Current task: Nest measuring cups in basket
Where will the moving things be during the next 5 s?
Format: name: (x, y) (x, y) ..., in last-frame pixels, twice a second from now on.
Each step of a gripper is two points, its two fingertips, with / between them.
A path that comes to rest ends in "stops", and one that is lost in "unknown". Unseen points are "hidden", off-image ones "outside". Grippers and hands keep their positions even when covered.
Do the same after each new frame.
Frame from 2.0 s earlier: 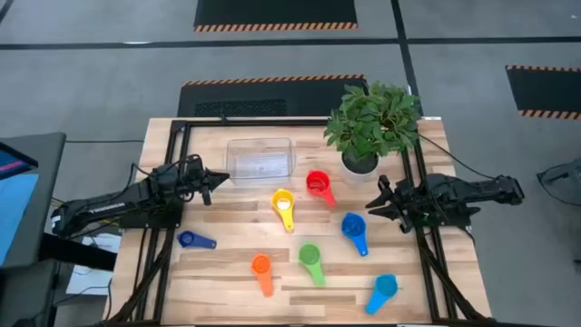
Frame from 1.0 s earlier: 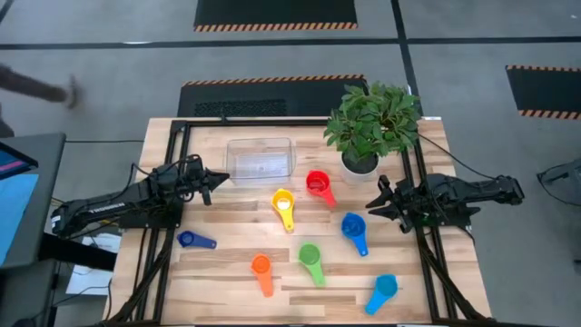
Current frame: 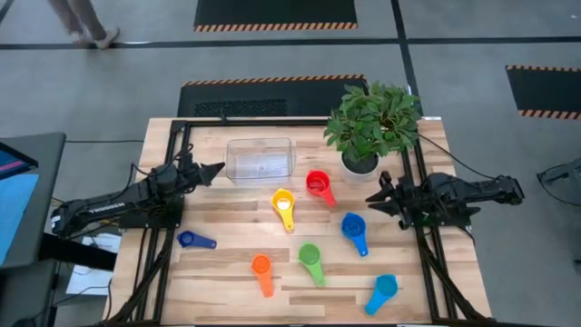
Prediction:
robot's left gripper: (226, 165)/(226, 165) (230, 173)/(230, 173) (179, 148)/(179, 148) (222, 147)/(222, 147) (217, 156)/(217, 156) (214, 169)/(214, 169) (215, 166)/(215, 166) (216, 167)/(216, 167) (224, 168)/(224, 168) (232, 171)/(232, 171) (233, 169)/(233, 169)
robot's right gripper: (369, 206)/(366, 201) (381, 177)/(378, 172) (434, 175)/(426, 170) (430, 198)/(421, 191) (332, 263)/(327, 255) (280, 231)/(283, 224) (301, 204)/(307, 200) (300, 199)/(306, 194) (308, 198)/(317, 190) (309, 196)/(317, 189) (310, 193)/(318, 186)

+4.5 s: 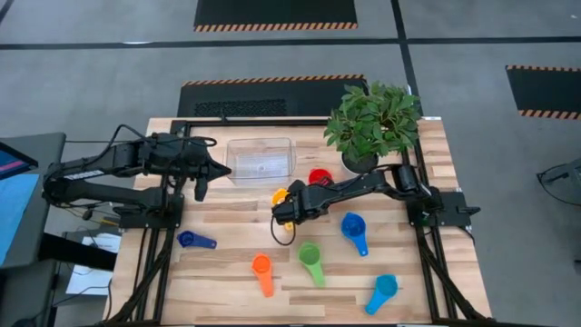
red measuring cup: (322, 183) (323, 183) (323, 183) (325, 186) (326, 190) (322, 197) (302, 197) (273, 179) (255, 164) (249, 163) (243, 163)
robot's left gripper: (232, 171)/(232, 171) (233, 169)/(233, 169) (233, 169)/(233, 169) (233, 171)/(233, 171) (233, 173)/(233, 173) (233, 173)/(233, 173) (233, 172)/(233, 172) (230, 177)/(230, 177) (228, 195)/(228, 196) (239, 189)/(240, 197) (239, 189)/(239, 197)
robot's right gripper: (309, 196)/(317, 189) (310, 193)/(318, 186) (310, 191)/(318, 184) (311, 189)/(317, 183) (315, 193)/(321, 187) (317, 196)/(318, 196) (286, 210)/(286, 209) (253, 180)/(254, 180) (238, 165)/(238, 165) (237, 164)/(238, 164) (227, 167)/(228, 167)

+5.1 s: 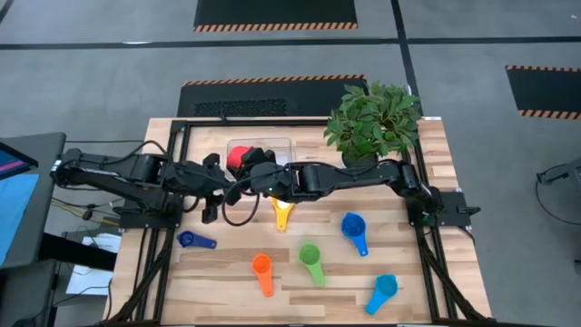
red measuring cup: (242, 163) (259, 166) (262, 158) (265, 151) (267, 151) (266, 156) (265, 161) (263, 161) stops
robot's left gripper: (238, 189)/(238, 198) (219, 188)/(219, 196) (215, 181)/(215, 190) (217, 182)/(218, 191) stops
robot's right gripper: (227, 167)/(227, 166) (242, 170)/(243, 169) (243, 171)/(244, 171) (251, 149)/(252, 149) (254, 154)/(255, 154) (255, 161)/(256, 161) (254, 167)/(257, 164) (254, 170)/(258, 165) (253, 169)/(260, 162) (238, 186)/(245, 178) (302, 252)/(307, 245)

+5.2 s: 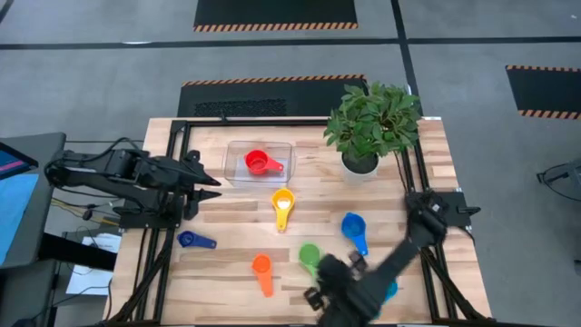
robot's left gripper: (222, 185)/(222, 194) (241, 181)/(242, 189) (258, 176)/(261, 181) (280, 218)/(285, 220) (266, 223)/(273, 223) (275, 216)/(284, 215) (273, 209)/(282, 208) (324, 199)/(330, 201) (352, 209)/(358, 213) (358, 220)/(364, 223) (354, 219)/(360, 223)
robot's right gripper: (321, 268)/(327, 263) (363, 231)/(366, 230) (374, 200)/(374, 200) (379, 195)/(380, 194) (382, 190)/(382, 189) (382, 192)/(382, 190) (382, 194)/(382, 192) (382, 193)/(383, 191) (383, 196)/(383, 194) (384, 203)/(384, 201) (385, 208)/(385, 206)

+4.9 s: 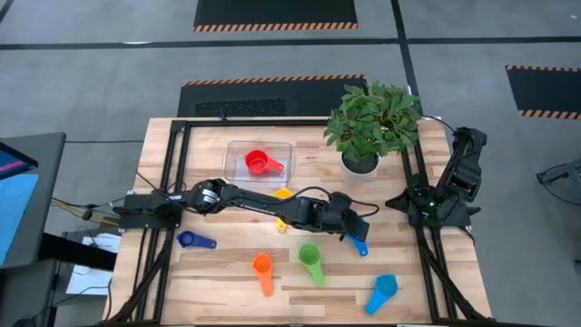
blue measuring cup: (355, 231) (355, 231) (350, 233) (343, 237) (335, 239) (333, 240) (320, 229) (313, 224) stops
robot's left gripper: (353, 220)/(360, 223) (343, 214)/(347, 221) (286, 210)/(289, 219) (281, 209)/(284, 217) (277, 213)/(280, 222) (274, 218)/(277, 227) (274, 218)/(278, 226) (275, 220)/(279, 229) (290, 227)/(294, 234) (307, 206)/(314, 214) (313, 198)/(318, 208)
robot's right gripper: (385, 205)/(385, 203) (375, 217)/(375, 215) (366, 217)/(368, 214) (358, 230)/(360, 228) (347, 232)/(349, 230) (350, 249)/(351, 247) (327, 232)/(328, 230) (338, 234)/(339, 232) (376, 217)/(377, 215) (384, 207)/(386, 204) (387, 202)/(388, 200)

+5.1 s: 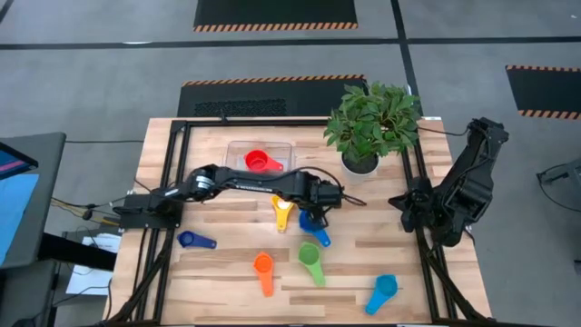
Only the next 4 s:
blue measuring cup: (313, 224) (313, 224) (314, 224) (315, 224) (292, 203) (271, 170) (266, 159) stops
robot's left gripper: (313, 201)/(317, 211) (312, 202)/(313, 213) (311, 205)/(312, 216) (311, 211)/(311, 214) (295, 191)/(295, 191) (254, 150)/(254, 150) (256, 149)/(256, 149) (253, 148)/(255, 151) (267, 168)/(270, 172)

